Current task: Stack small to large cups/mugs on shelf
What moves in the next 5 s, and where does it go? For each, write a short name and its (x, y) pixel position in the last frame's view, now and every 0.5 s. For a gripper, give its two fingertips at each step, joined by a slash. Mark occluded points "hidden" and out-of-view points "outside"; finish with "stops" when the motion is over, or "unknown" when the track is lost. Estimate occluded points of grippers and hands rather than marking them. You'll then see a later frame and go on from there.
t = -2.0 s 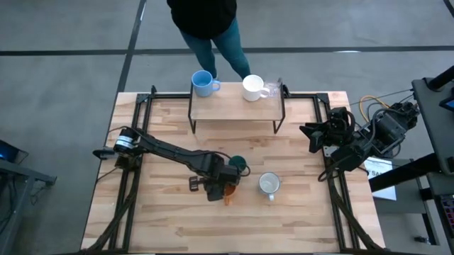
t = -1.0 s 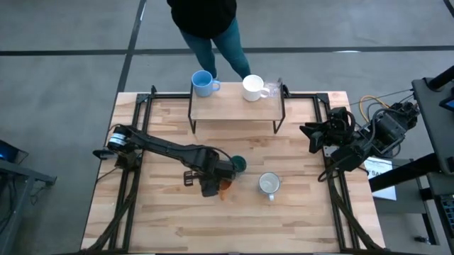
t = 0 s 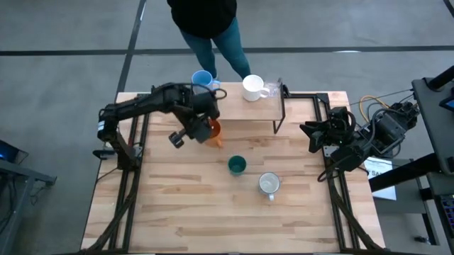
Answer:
orange mug: (211, 133) (210, 117) (207, 108) (204, 105) stops
robot's left gripper: (202, 136)/(202, 136) (203, 121)/(203, 121) (199, 112)/(199, 112) (196, 107)/(196, 107) (194, 106)/(194, 106) (194, 106)/(194, 106) (194, 106)/(194, 106) (195, 107)/(195, 107) (195, 106)/(195, 106) stops

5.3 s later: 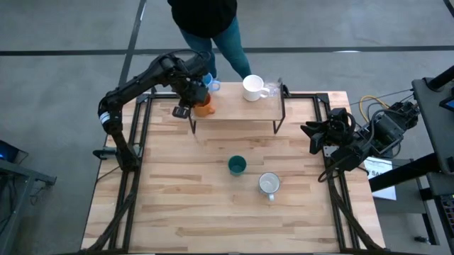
robot's left gripper: (195, 103)/(194, 106) (195, 103)/(194, 106) (189, 97)/(188, 100) (171, 99)/(171, 102) (155, 106)/(155, 109) (151, 112)/(151, 116) (151, 116)/(151, 120) (150, 117)/(150, 120) (150, 117)/(150, 120) (148, 121)/(148, 124) (146, 147)/(146, 149)
robot's right gripper: (301, 126)/(306, 123) (301, 126)/(306, 123) (301, 125)/(306, 122) (301, 126)/(305, 123) (298, 129)/(302, 127) (292, 130)/(296, 126) (291, 131)/(295, 127) (287, 134)/(291, 130) (287, 134)/(291, 130) (286, 134)/(290, 131) (273, 136)/(279, 133)

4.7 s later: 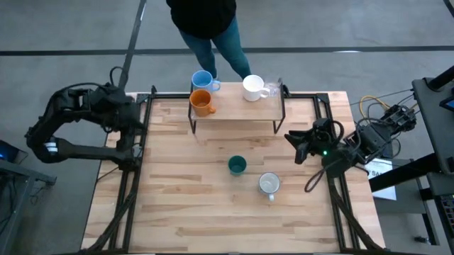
robot's left gripper: (146, 131)/(146, 134) (147, 148)/(147, 151) stops
robot's right gripper: (285, 135)/(288, 132) (266, 134)/(273, 132) (250, 147)/(257, 143) (269, 177)/(276, 171) (280, 195)/(288, 192) (266, 202)/(275, 200) (270, 201)/(279, 199) (266, 198)/(274, 195) stops

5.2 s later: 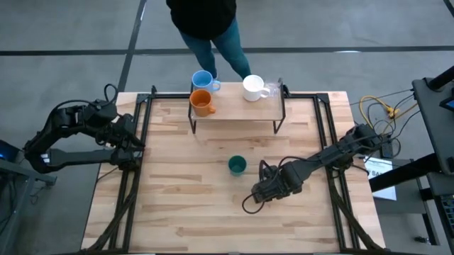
light gray mug: (269, 185) (269, 185) (269, 185) (269, 185) (269, 185) (269, 185) (268, 183) (264, 172) (258, 150) (255, 127) (250, 118)
robot's right gripper: (267, 197)/(273, 195) (268, 195)/(273, 194) (271, 195)/(275, 194) (272, 195)/(274, 194) (273, 196)/(276, 195) (273, 196)/(275, 195) (274, 195)/(276, 194) (274, 183)/(276, 181) (264, 159)/(265, 158) (267, 133)/(268, 131) (260, 130)/(261, 129)

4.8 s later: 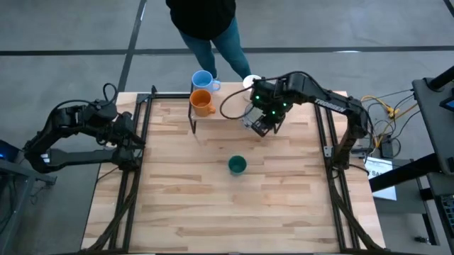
light gray mug: (253, 118) (245, 120) (250, 115) (256, 110) (261, 106) (264, 107) (267, 109) (267, 110) (265, 120) (267, 144) (259, 146)
robot's right gripper: (263, 128)/(265, 126) (256, 128)/(258, 126) (256, 119)/(257, 117) (264, 115)/(265, 114) (272, 117)/(274, 116) (277, 120)/(279, 119) (277, 119)/(278, 118) (277, 119)/(279, 118) (275, 129)/(277, 128) (283, 154)/(284, 152) (276, 154)/(277, 152)

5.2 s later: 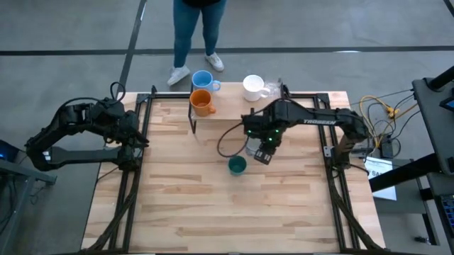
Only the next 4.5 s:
light gray mug: (255, 147) (240, 130) (245, 115) (251, 109) (256, 104) (263, 104) (269, 106) stops
robot's right gripper: (267, 151)/(268, 149) (253, 136)/(254, 134) (257, 124)/(258, 122) (259, 118)/(260, 116) (263, 113)/(265, 111) (274, 116)/(276, 115) (278, 115)/(280, 114) stops

